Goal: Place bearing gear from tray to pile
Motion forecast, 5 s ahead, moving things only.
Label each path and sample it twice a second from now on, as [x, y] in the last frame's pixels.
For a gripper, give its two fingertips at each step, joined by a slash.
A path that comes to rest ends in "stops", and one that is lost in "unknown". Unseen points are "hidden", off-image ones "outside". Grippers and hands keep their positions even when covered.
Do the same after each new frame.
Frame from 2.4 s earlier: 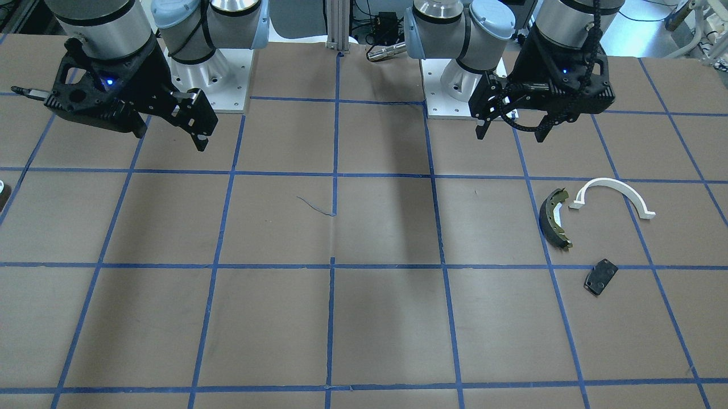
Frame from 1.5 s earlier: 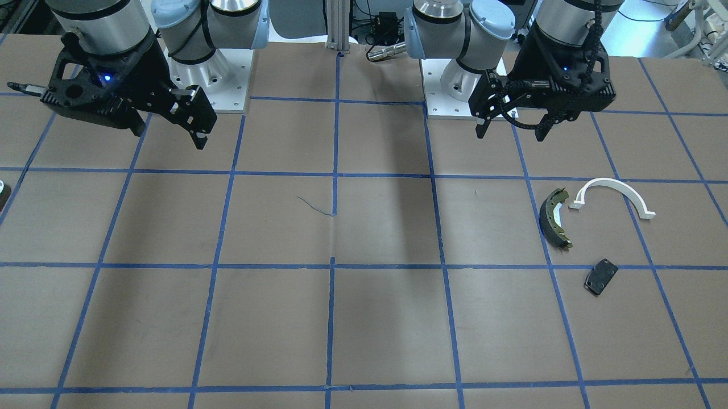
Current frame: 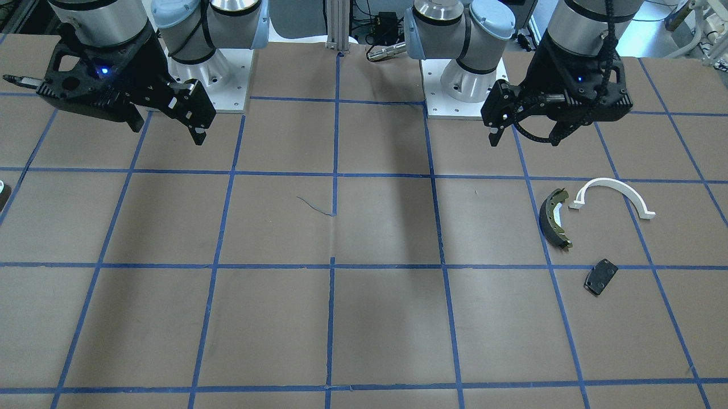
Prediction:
robot's left gripper: [549, 143]/[494, 143] [545, 147]/[490, 146] [542, 147]/[488, 146] [540, 146]/[486, 144] [538, 145]/[484, 143] stops
robot's right gripper: [199, 140]/[142, 128] [190, 147]/[131, 137] [171, 177]/[114, 167] [40, 183]/outside outside outside outside outside outside outside outside

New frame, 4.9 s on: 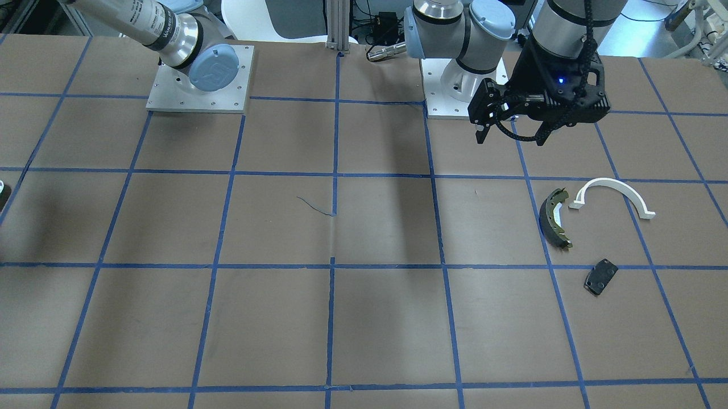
robot's left gripper: [534, 143]/[480, 141] [535, 142]/[481, 140] [535, 142]/[481, 140] [535, 142]/[481, 140] [535, 142]/[481, 140] [534, 142]/[480, 140] [534, 142]/[480, 140] [534, 142]/[481, 140] [518, 158]/[466, 157] [424, 214]/[375, 211] [380, 258]/[335, 257]
robot's right gripper: outside outside outside outside [159, 256]/[146, 257] [302, 272]/[291, 269] [341, 266]/[330, 263] [304, 283]/[265, 272] [176, 280]/[127, 269] [12, 249]/outside outside

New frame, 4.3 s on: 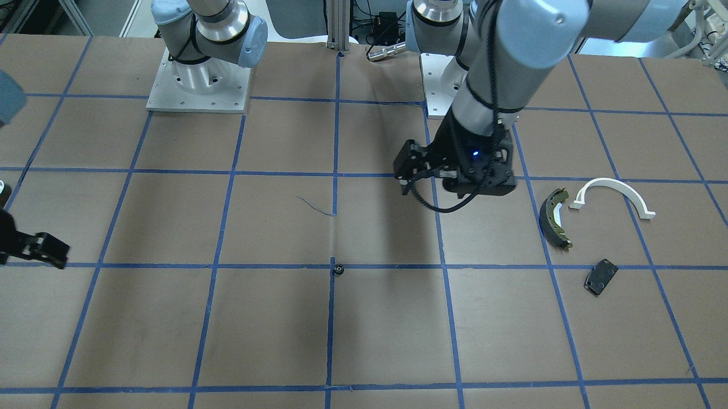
robot's left gripper: [460, 193]/[409, 189] [389, 247]/[342, 245] [367, 268]/[325, 268] [359, 271]/[319, 271] [347, 271]/[330, 270] [356, 273]/[345, 273] [422, 273]/[411, 273] [524, 266]/[513, 266] [609, 259]/[599, 258] [623, 266]/[612, 265] [611, 274]/[600, 272]
robot's right gripper: [66, 265]/[12, 260] outside outside outside outside outside outside [21, 218]/[7, 219] [185, 220]/[173, 219] [291, 234]/[280, 232] [331, 242]/[321, 240]

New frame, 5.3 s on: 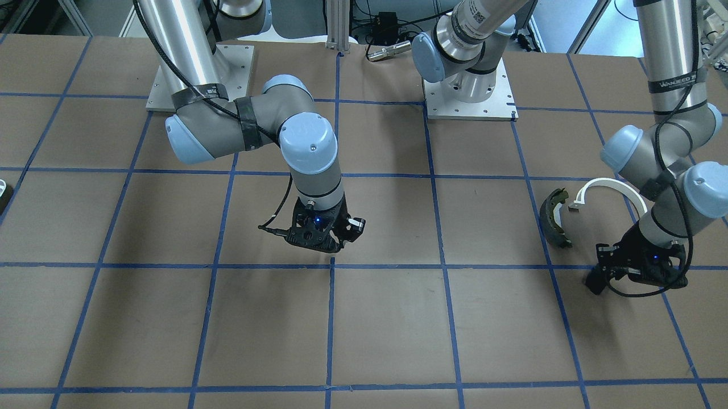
robot's left gripper: [612, 277]/[602, 275] [629, 277]/[597, 271] [610, 272]/[568, 265] [529, 269]/[485, 266] [428, 251]/[385, 252] [380, 247]/[340, 249] [365, 251]/[331, 254] [354, 257]/[329, 259] [347, 260]/[337, 261] [375, 261]/[365, 262] [479, 272]/[469, 271]
robot's right gripper: [341, 244]/[329, 241] [349, 257]/[314, 249] [267, 245]/[205, 232] [113, 179]/[36, 174] [106, 174]/[32, 173] [153, 174]/[88, 169] [175, 193]/[114, 188] [179, 199]/[119, 189] [184, 198]/[124, 188] [186, 187]/[126, 177] [192, 175]/[134, 166]

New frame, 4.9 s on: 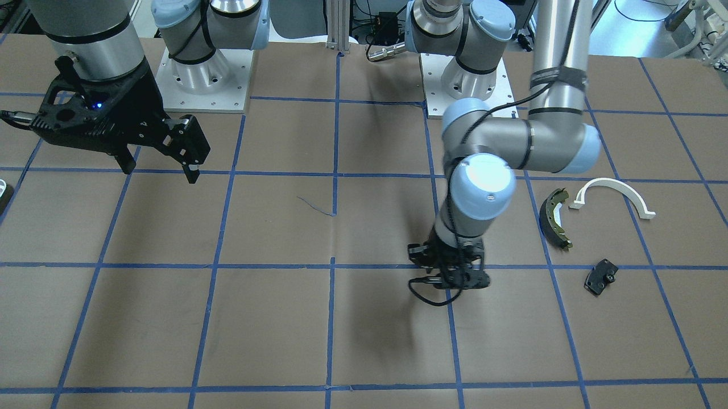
robot's left gripper: [451, 270]/[440, 270] [559, 273]/[548, 272] [597, 284]/[586, 282] [598, 290]/[587, 288] [601, 288]/[590, 286] [613, 286]/[584, 281] [601, 283]/[556, 275] [509, 267]/[460, 263] [477, 191]/[421, 187] [526, 163]/[468, 162] [540, 159]/[484, 160]

